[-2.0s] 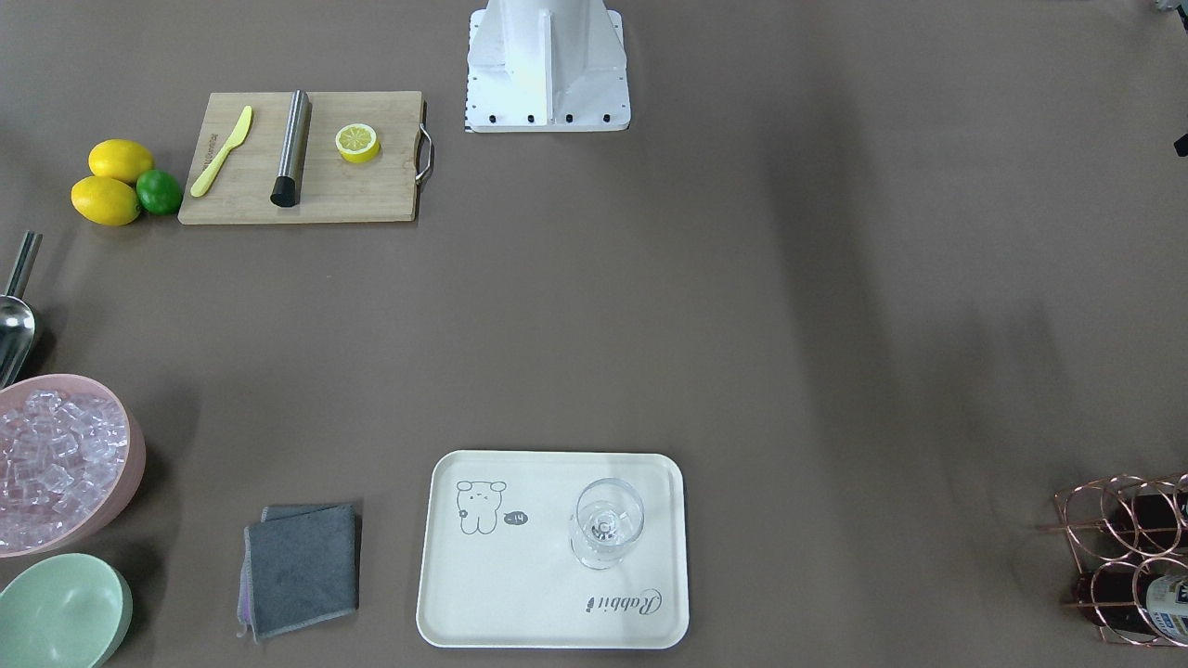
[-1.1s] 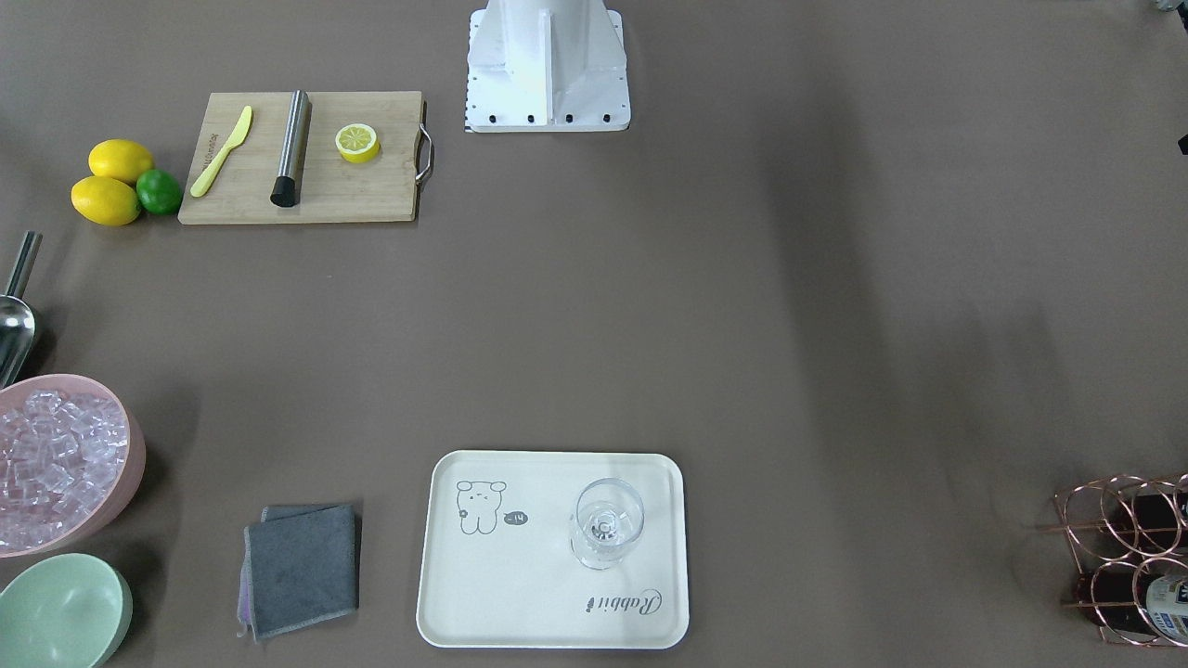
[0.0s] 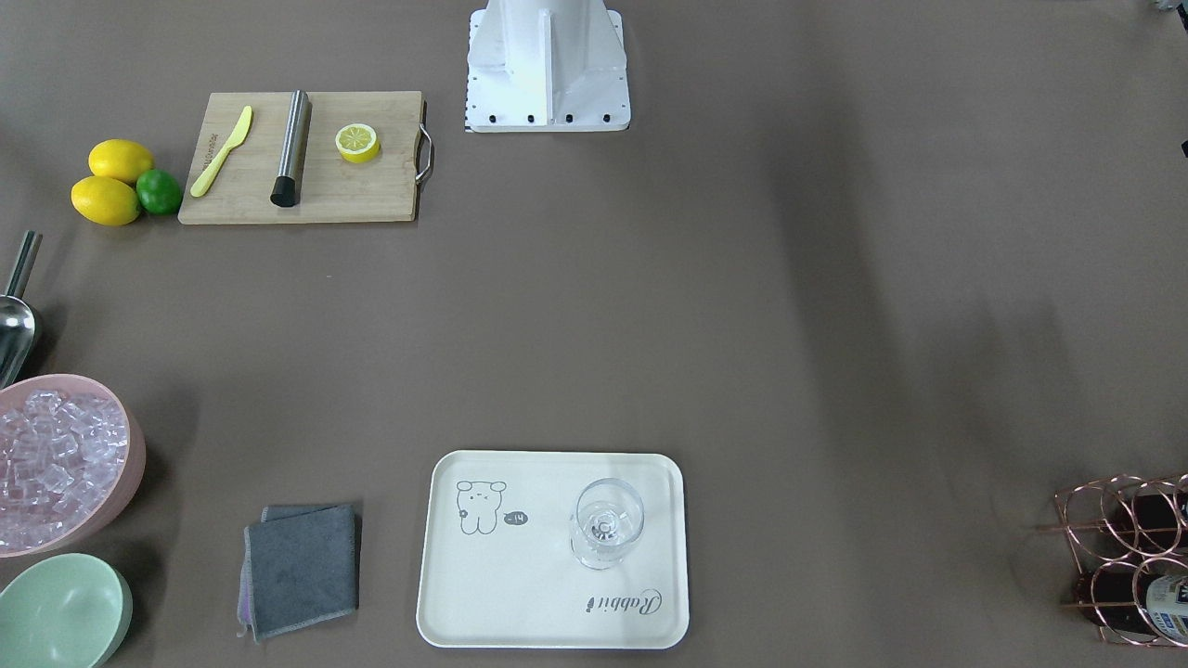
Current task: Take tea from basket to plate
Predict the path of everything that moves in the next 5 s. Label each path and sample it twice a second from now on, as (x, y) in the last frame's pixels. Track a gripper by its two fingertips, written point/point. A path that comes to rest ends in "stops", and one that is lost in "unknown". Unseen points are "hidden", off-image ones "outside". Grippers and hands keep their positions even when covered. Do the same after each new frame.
left gripper: outside outside outside outside (108, 239)/(55, 326) (245, 225)/(207, 320) (278, 236)/(249, 329) (286, 246)/(258, 337) (290, 249)/(255, 340) (295, 251)/(252, 342) (314, 238)/(273, 326)

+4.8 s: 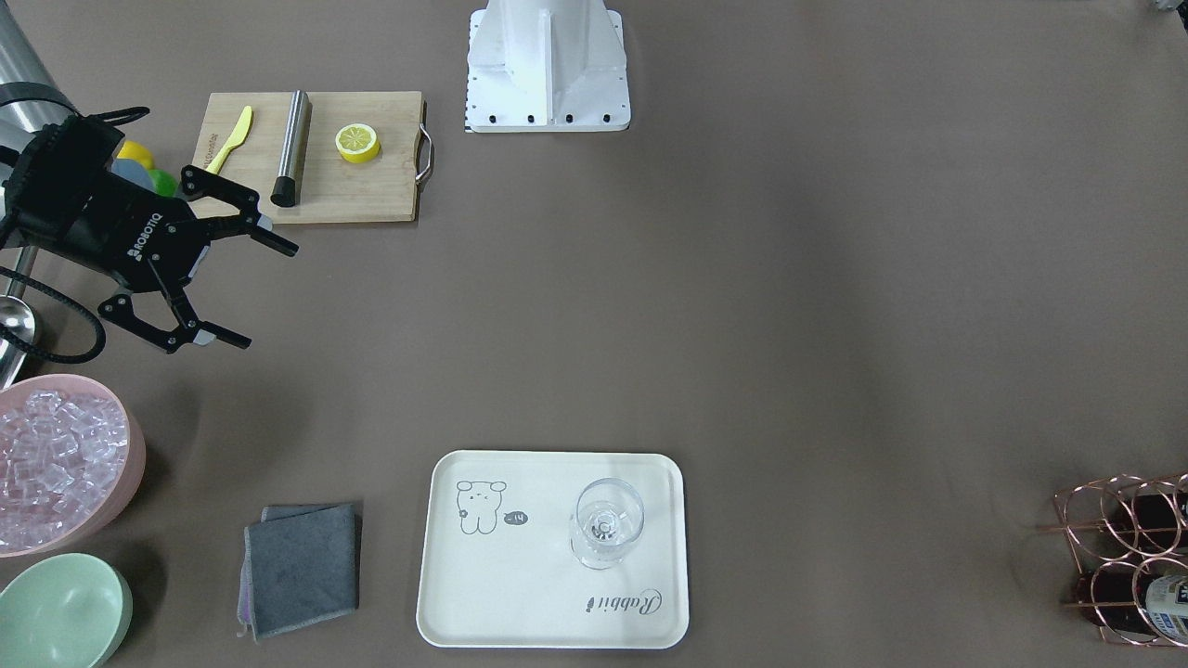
copper wire basket: (1136, 560) (1137, 559) (1137, 558) (1138, 556) (1137, 532) (1118, 500) (947, 402) (776, 305) (647, 243) (581, 240) (542, 241)
tea bottle with white cap: (1145, 599) (1147, 599) (1148, 598) (1149, 597) (1148, 576) (1126, 546) (928, 447) (730, 348) (582, 285) (511, 277) (469, 277)
tea bottle with white cap: (1158, 521) (1159, 521) (1160, 520) (1160, 519) (1164, 494) (1149, 461) (969, 363) (789, 266) (653, 206) (586, 207) (545, 210)
tea bottle with white cap: hidden hidden hidden hidden hidden hidden hidden hidden (731, 276) (659, 275) (616, 276)
left gripper: (297, 252)/(251, 343) (331, 223)/(297, 309) (365, 194)/(342, 274) (399, 165)/(388, 239) (399, 166)/(388, 240) (399, 167)/(388, 241) (397, 168)/(386, 241) (395, 168)/(384, 241) (393, 170)/(381, 243) stops
right gripper: outside outside outside outside outside outside outside outside (675, 174)/(680, 158) (591, 165)/(595, 148) (540, 163)/(543, 146)

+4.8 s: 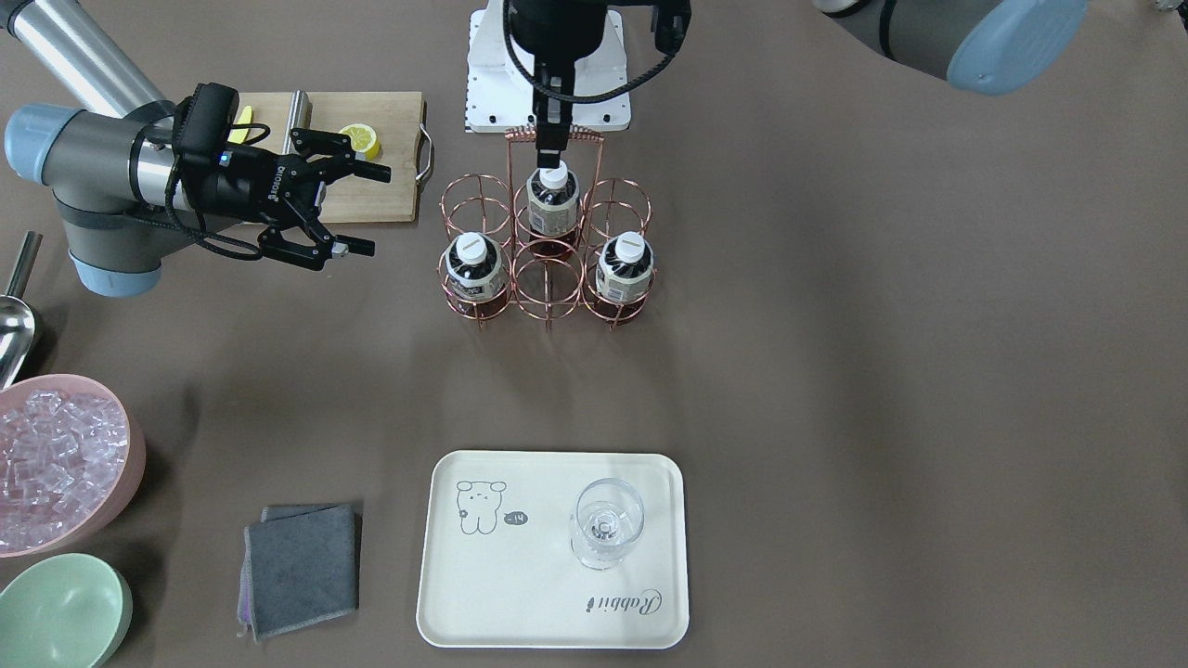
copper wire basket: (548, 238) (536, 244) (525, 250) (527, 250) (527, 250) (527, 250) (527, 250) (525, 252) (521, 253) stops
tea bottle with white cap: (475, 273) (463, 281) (451, 288) (451, 286) (451, 286) (451, 286) (451, 286) (448, 282) (444, 276) (439, 271) (395, 266)
tea bottle with white cap: (551, 208) (539, 213) (527, 217) (529, 217) (529, 217) (529, 217) (529, 217) (528, 219) stops
tea bottle with white cap: (622, 275) (610, 278) (600, 280) (601, 283) (601, 284) (601, 284) (601, 284) (599, 287) (595, 291) stops
left gripper: (390, 174)/(375, 249) (395, 177)/(379, 252) (402, 182)/(385, 256) (435, 198)/(412, 275) (450, 209)/(425, 286) (457, 219)/(431, 292) (463, 229)/(438, 296) (457, 230)/(437, 287) (449, 228)/(433, 274) (439, 226)/(427, 261) (390, 204)/(371, 246)
right gripper: (548, 160)/(551, 143) (532, 166)/(535, 150) (518, 173)/(520, 156) (519, 174)/(521, 157) (520, 174)/(522, 158) (520, 174)/(522, 158) (520, 174)/(522, 158) (521, 174)/(523, 158) (522, 174)/(524, 158) (524, 175)/(526, 158) (531, 181)/(533, 165)

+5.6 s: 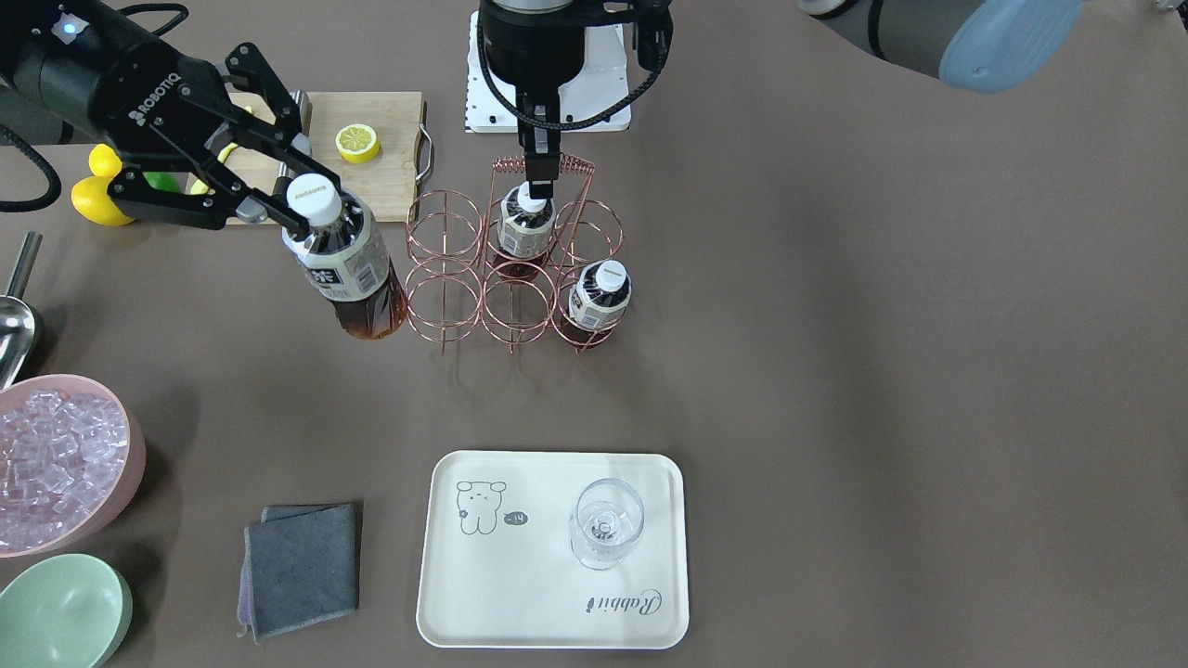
copper wire basket: (516, 262) (553, 295) (604, 328) (783, 365) (961, 417) (1114, 515) (1114, 522) (1121, 555) (1123, 566) stops
tea bottle with white cap: (345, 260) (378, 343) (412, 422) (450, 468) (481, 502) (483, 491) (485, 485) (486, 482) (485, 483) stops
tea bottle with white cap: (523, 230) (561, 258) (613, 287) (794, 323) (975, 373) (1141, 468) (1141, 482) (1147, 517) (1149, 529) stops
tea bottle with white cap: (596, 302) (644, 330) (705, 358) (896, 399) (1051, 432) hidden (1179, 555) hidden hidden hidden hidden
left gripper: (334, 180)/(306, 228) (373, 274)/(339, 320) (412, 364)/(374, 407) (454, 420)/(419, 455) (489, 463)/(456, 491) (494, 452)/(461, 478) (497, 446)/(463, 472) (496, 441)/(461, 467) (494, 418)/(451, 455) (490, 386)/(436, 438) (487, 354)/(421, 421)
right gripper: (540, 189)/(542, 173) (591, 200)/(594, 181) (658, 214)/(661, 193) (879, 260)/(878, 233) (1058, 297)/(1052, 265) outside outside outside outside outside outside

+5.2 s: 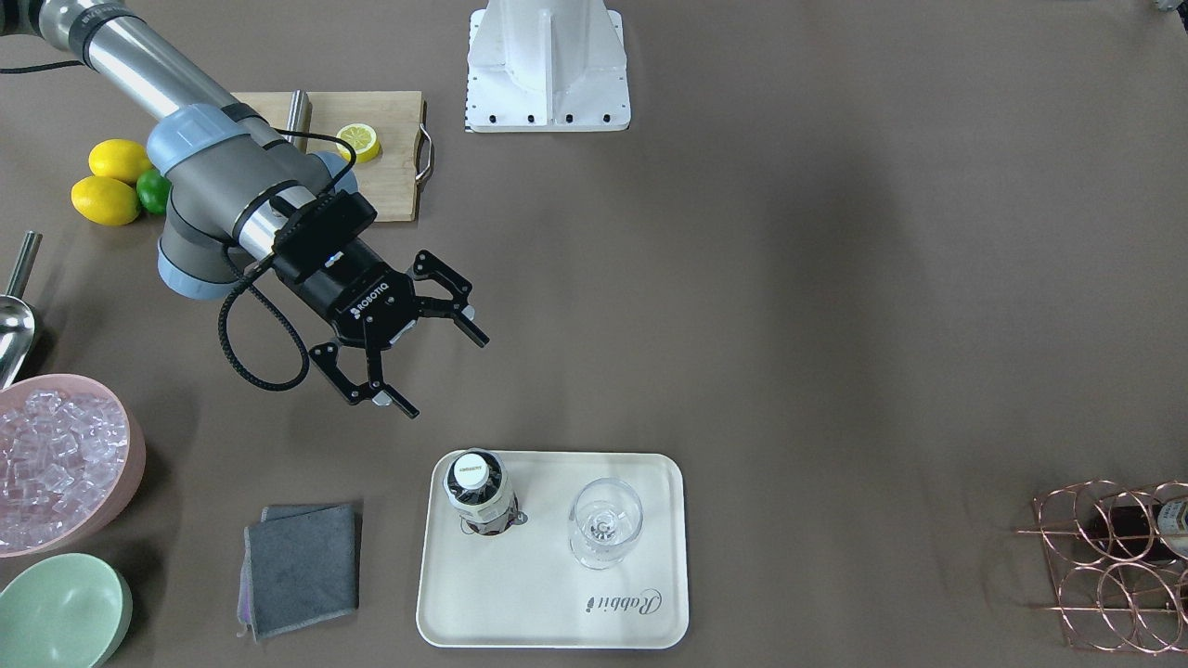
left gripper: (486, 343)/(416, 416) (471, 317)/(408, 392) (406, 280)/(341, 351) (299, 267)/(228, 325) (236, 275)/(161, 321) outside outside outside outside outside outside

